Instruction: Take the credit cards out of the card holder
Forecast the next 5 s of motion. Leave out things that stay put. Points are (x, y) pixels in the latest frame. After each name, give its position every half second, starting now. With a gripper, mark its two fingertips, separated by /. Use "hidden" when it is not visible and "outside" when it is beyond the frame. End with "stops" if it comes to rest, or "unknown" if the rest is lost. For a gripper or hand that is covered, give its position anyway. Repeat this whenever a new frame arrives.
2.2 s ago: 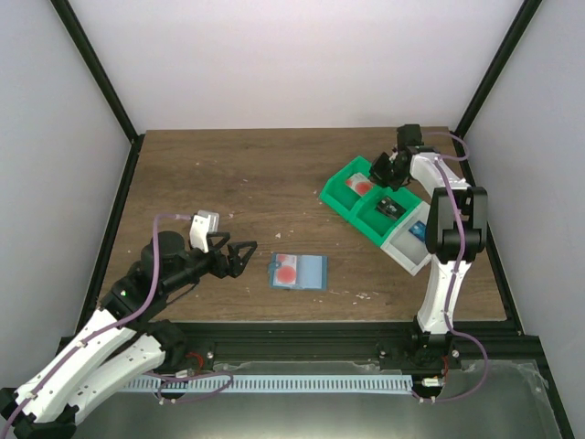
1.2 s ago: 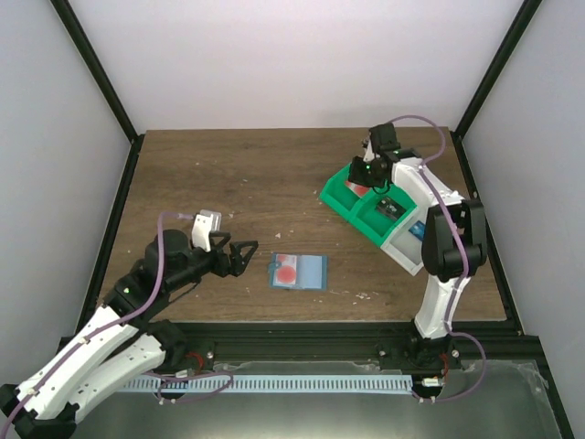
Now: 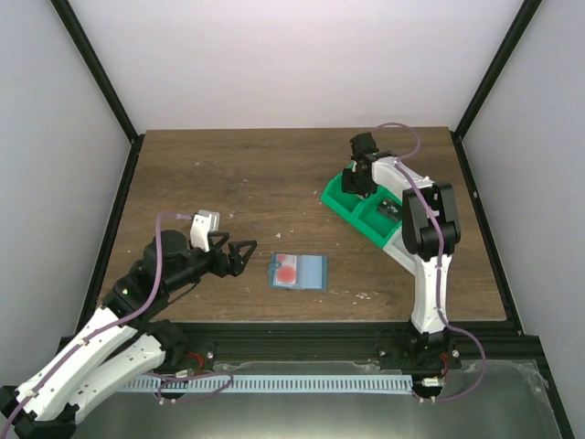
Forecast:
robot's left gripper: (228, 232)/(256, 242) (228, 232)/(256, 242) (228, 232)/(256, 242) (229, 232)/(256, 242) (232, 233)/(259, 242) (256, 246)/(274, 249) (277, 262)/(289, 261) (283, 268)/(298, 265) (278, 268)/(295, 265) stops
robot's right gripper: (351, 187)/(351, 187) (346, 188)/(346, 188) (348, 190)/(348, 190) (355, 187)/(355, 187) (352, 185)/(353, 185) (344, 196)/(353, 197) (313, 259)/(320, 260) (307, 269)/(307, 269) (309, 273)/(309, 273) (299, 269)/(299, 269) (296, 273)/(296, 273)

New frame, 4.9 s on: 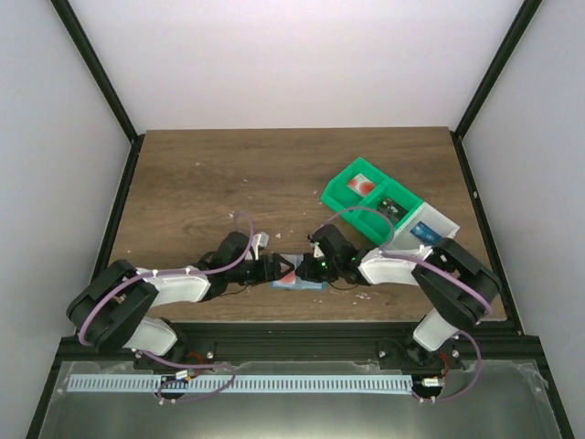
red and white credit card: (286, 270) (285, 269) (284, 269) (284, 269) (285, 268) (288, 266) (295, 269) (300, 270) (302, 270) (309, 271) (310, 272)
robot's left gripper: (276, 269)/(294, 265) (275, 269)/(293, 265) (273, 268)/(292, 264) (274, 269)/(293, 265) (277, 271)/(295, 265) (282, 265)/(298, 259) (290, 265)/(304, 259) (298, 266)/(312, 261) (303, 264)/(317, 258) (308, 260)/(323, 254) (296, 262)/(307, 258)
robot's right gripper: (296, 272)/(296, 272) (295, 273)/(295, 273) (295, 272)/(295, 272) (295, 272)/(295, 272) (295, 272)/(295, 272) (295, 272)/(295, 272) (299, 274)/(299, 274) (304, 276)/(305, 276) (309, 274)/(310, 275) (325, 261)/(331, 262) (327, 267)/(335, 268)

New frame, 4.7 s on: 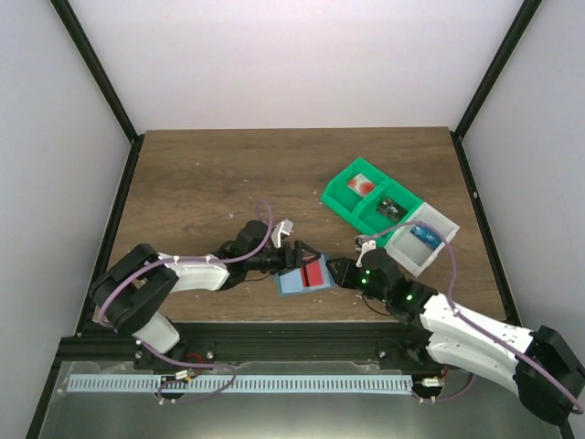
red and white credit card: (312, 272) (310, 272) (308, 272) (306, 272) (306, 272) (306, 272) (306, 272) (303, 272) (299, 271) (290, 267) (279, 255)
robot's left gripper: (305, 258)/(320, 253) (294, 264)/(303, 261) (295, 272)/(302, 269) (295, 270)/(303, 268) (295, 270)/(302, 268) (296, 272)/(302, 269) (300, 270)/(302, 269) (300, 270)/(300, 270) (295, 270)/(295, 270) (285, 265)/(285, 265) (274, 251)/(274, 251)
robot's right gripper: (327, 262)/(335, 263) (325, 269)/(332, 269) (324, 275)/(326, 275) (325, 276)/(326, 276) (318, 270)/(318, 270) (315, 275)/(315, 275) (315, 275)/(315, 275) (315, 275)/(315, 275) (315, 274)/(315, 274) (315, 274)/(315, 274) (302, 257)/(305, 253)

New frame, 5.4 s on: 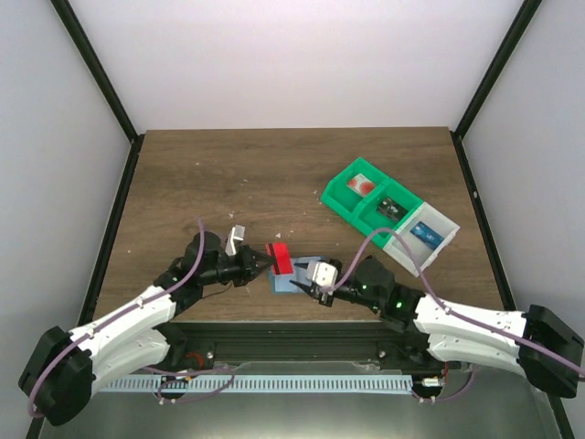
red and white credit card: (279, 258) (278, 268) (278, 272) (278, 271) (277, 272) (280, 280) (287, 274) (284, 265) (288, 278) (291, 288) (291, 289)
robot's left gripper: (275, 258)/(275, 258) (273, 267)/(273, 267) (273, 271)/(273, 271) (272, 272)/(272, 272) (266, 271)/(269, 256) (265, 257)/(271, 255) (267, 271)/(270, 269) (268, 268)/(268, 268) (270, 279)/(270, 279) (272, 286)/(272, 286) (272, 286)/(272, 286)
robot's right gripper: (290, 280)/(294, 265) (286, 287)/(287, 273) (285, 290)/(286, 275) (286, 282)/(286, 276) (286, 272)/(286, 272) (291, 280)/(291, 280) (302, 270)/(302, 270) (298, 273)/(299, 273) (310, 274)/(315, 270) (308, 289)/(312, 286) (306, 293)/(306, 293)

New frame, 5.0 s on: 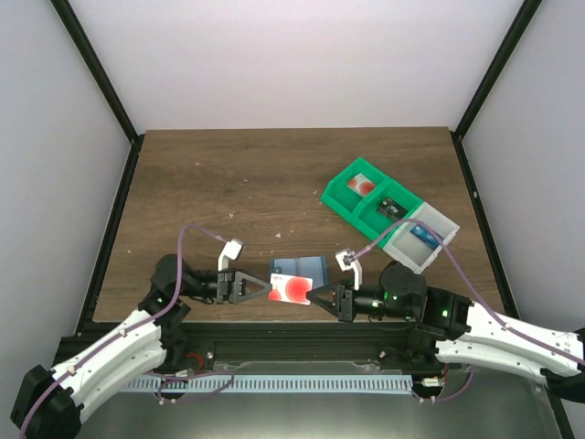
red and white credit card: (291, 289) (302, 266) (317, 213) (354, 190) (362, 184) stops
robot's left gripper: (272, 286)/(272, 286) (269, 264)/(275, 270) (246, 246)/(265, 253) (231, 232)/(255, 244) (230, 233)/(254, 246) (231, 233)/(255, 246) (231, 234)/(255, 246) (231, 234)/(256, 246) (232, 234)/(256, 246) (232, 234)/(256, 246) (230, 234)/(257, 239)
robot's right gripper: (306, 294)/(306, 294) (315, 274)/(315, 274) (326, 221)/(326, 221) (362, 190)/(362, 190) (367, 188)/(367, 188) (367, 184)/(367, 184) (368, 176)/(368, 176) (366, 177)/(367, 178) (372, 179)/(372, 179) (374, 169)/(377, 172) (361, 171)/(382, 181)

